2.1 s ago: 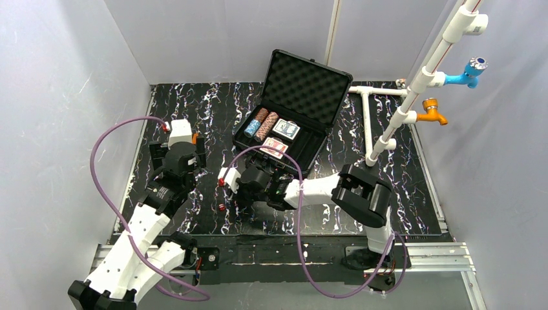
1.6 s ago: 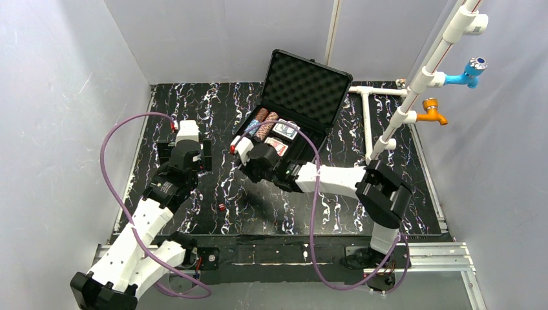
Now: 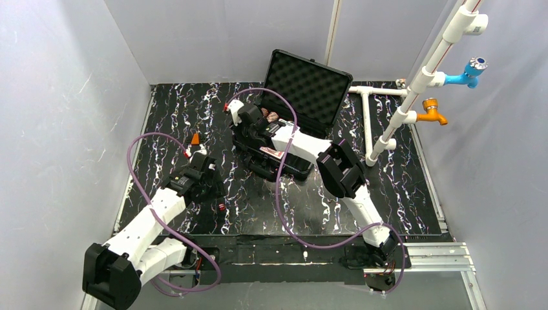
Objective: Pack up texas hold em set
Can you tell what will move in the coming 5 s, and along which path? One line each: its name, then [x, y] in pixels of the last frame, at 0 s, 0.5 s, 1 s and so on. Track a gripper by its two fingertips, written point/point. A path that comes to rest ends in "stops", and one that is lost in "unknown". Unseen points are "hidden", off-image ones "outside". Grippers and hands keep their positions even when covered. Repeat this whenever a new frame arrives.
left gripper: [202, 200]/[223, 194] [203, 200]/[224, 194] [204, 201]/[225, 194] [205, 201]/[225, 194] [205, 201]/[225, 194] [211, 206]/[228, 201] [214, 210]/[229, 204] [215, 210]/[229, 204] [215, 210]/[230, 205] stops
right gripper: [240, 140]/[245, 136] [242, 135]/[247, 131] [242, 139]/[247, 135] [238, 138]/[249, 136] [236, 136]/[250, 135] [245, 137]/[259, 131] [261, 147]/[276, 140] [269, 151]/[285, 144] [274, 154]/[291, 147] stops

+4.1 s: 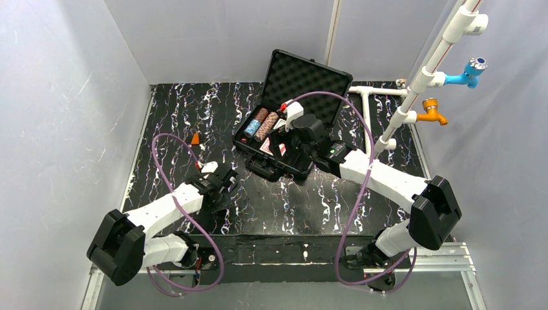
left gripper: [216, 210]/[230, 205] [218, 209]/[227, 205] [219, 208]/[226, 206] [221, 204]/[227, 201] [227, 184]/[234, 183] [234, 167]/[240, 165] [238, 152]/[244, 150] [242, 144]/[248, 142] [248, 142]/[254, 141] [251, 142]/[257, 141] [250, 142]/[259, 141]
right gripper: [274, 154]/[291, 147] [273, 154]/[290, 147] [273, 154]/[290, 147] [273, 154]/[290, 148] [276, 152]/[294, 149] [279, 151]/[297, 150] [281, 150]/[300, 151] [284, 148]/[304, 151] stops

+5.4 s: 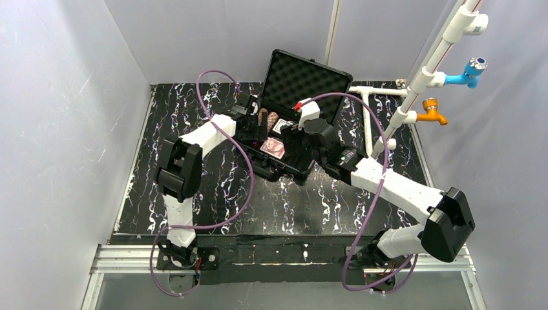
left gripper: [245, 141]/[263, 141] [233, 126]/[255, 125] [193, 120]/[233, 120] [179, 121]/[224, 123] stops
right gripper: [286, 146]/[307, 151] [286, 146]/[307, 151] [284, 150]/[303, 152] [276, 131]/[297, 132] [286, 98]/[313, 94] [299, 63]/[331, 53] [301, 55]/[332, 45] [303, 53]/[333, 43] [306, 54]/[336, 44] [307, 56]/[334, 47] [308, 57]/[331, 49]

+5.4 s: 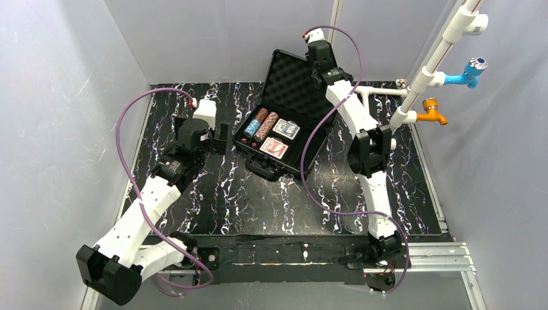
black poker case: [292, 116] [291, 116] [288, 118] [285, 123] [282, 129] [281, 133] [279, 136] stops
left gripper: [178, 120]/[224, 126] [178, 120]/[224, 126] [178, 120]/[224, 126] [178, 120]/[224, 126] [178, 120]/[224, 126] [178, 120]/[224, 126] [178, 120]/[224, 126] [179, 120]/[225, 126] [208, 140]/[240, 146] [239, 158]/[258, 165] [249, 160]/[265, 166]
right gripper: [309, 58]/[329, 51] [304, 60]/[324, 53] [295, 68]/[316, 61] [284, 87]/[304, 81] [277, 106]/[296, 102] [273, 119]/[291, 118] [272, 128]/[290, 126] [273, 132]/[291, 129] [279, 140]/[296, 137] [283, 147]/[300, 144] [284, 147]/[300, 144]

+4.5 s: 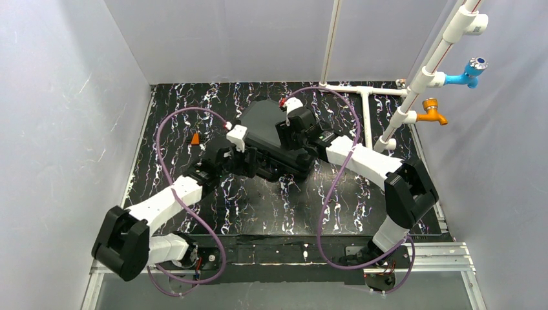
left gripper: [235, 158]/[254, 164] [248, 159]/[265, 166] [255, 161]/[270, 168] [256, 161]/[272, 168] [251, 161]/[268, 168] [235, 160]/[257, 167] [224, 170]/[248, 177] [228, 179]/[245, 184] [236, 178]/[246, 181] [244, 173]/[251, 176] [249, 169]/[255, 171]
right gripper: [283, 147]/[300, 144] [284, 147]/[300, 144] [285, 147]/[301, 144] [284, 147]/[301, 144] [283, 147]/[299, 144] [281, 146]/[297, 143] [278, 144]/[291, 143] [277, 145]/[286, 146] [276, 146]/[282, 148] stops

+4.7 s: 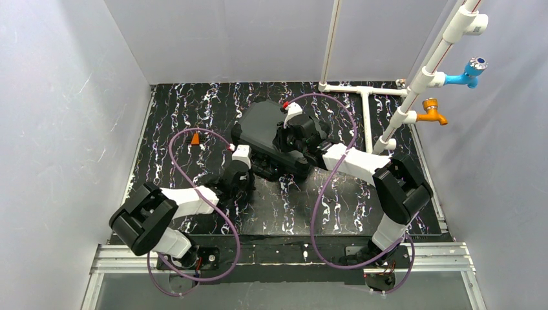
left gripper: [247, 170]/[253, 173] [251, 167]/[256, 169] [252, 167]/[257, 168] [253, 165]/[258, 167] [254, 164]/[259, 166] [255, 157]/[260, 159] [255, 156]/[260, 157] [258, 158]/[263, 160] [265, 158]/[270, 160] [271, 155]/[277, 157] [273, 154]/[278, 156]

